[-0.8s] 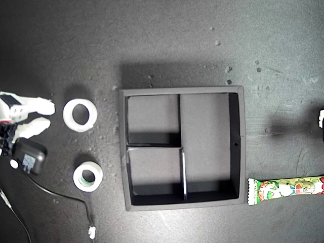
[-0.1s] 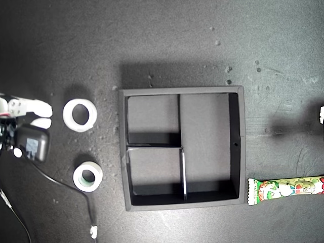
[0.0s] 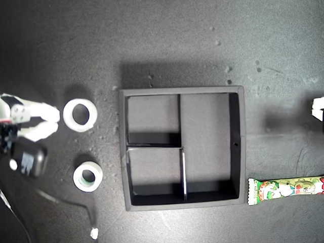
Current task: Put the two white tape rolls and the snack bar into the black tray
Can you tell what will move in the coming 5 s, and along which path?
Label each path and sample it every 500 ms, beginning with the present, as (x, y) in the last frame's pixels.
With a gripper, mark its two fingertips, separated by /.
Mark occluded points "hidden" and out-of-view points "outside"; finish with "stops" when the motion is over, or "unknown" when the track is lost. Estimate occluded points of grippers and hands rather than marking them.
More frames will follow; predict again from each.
large white tape roll: (80, 115) (80, 115) (80, 115) (80, 115) (74, 116) (86, 111) (121, 116) (150, 123) (151, 127) stops
green wrapped snack bar: (299, 187) (299, 187) (299, 187) (299, 187) (299, 187) (299, 187) (299, 187) (299, 187) (299, 187) (301, 186) (310, 177)
left gripper: (59, 117)/(57, 126) (83, 121)/(69, 146) (83, 117)/(64, 143) (84, 113)/(63, 133) (76, 116)/(66, 127) (86, 115)/(78, 126) (122, 120)/(113, 131) (152, 126)/(142, 137) (136, 129)/(123, 148) (77, 142)/(59, 175) (73, 175)/(50, 200)
right gripper: (312, 112)/(312, 106) (298, 132)/(299, 123) (299, 114)/(301, 106) (301, 103)/(303, 97) (303, 101)/(306, 94) (299, 94)/(302, 88) (289, 146)/(291, 137) (285, 199)/(285, 180) (296, 211)/(295, 166) (298, 199)/(295, 166) (303, 185)/(304, 170)

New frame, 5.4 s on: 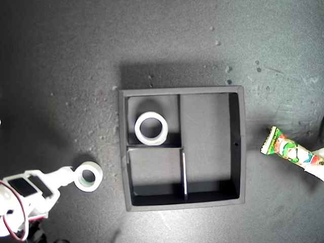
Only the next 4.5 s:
small white tape roll: (88, 177) (88, 177) (88, 177) (85, 172) (81, 167) (100, 169) (124, 174) (148, 179) (152, 180) (152, 180)
green wrapped snack bar: (309, 160) (297, 164) (285, 168) (254, 149) (224, 130) (216, 129) (213, 133) (211, 136) stops
left gripper: (74, 175)/(53, 200) (83, 177)/(61, 199) (92, 179)/(70, 198) (87, 174)/(71, 190) (83, 168)/(72, 181) (95, 170)/(83, 185) (110, 174)/(96, 191) (125, 177)/(110, 197) (69, 124)/(63, 136) (54, 110)/(51, 118)
right gripper: (305, 169)/(311, 153) (291, 169)/(292, 160) (277, 169)/(273, 167) (247, 156)/(243, 154) (218, 143)/(213, 141) (237, 143)/(233, 139) (268, 146)/(266, 139) (299, 148)/(299, 140) (307, 135)/(307, 127) (314, 126)/(314, 120)

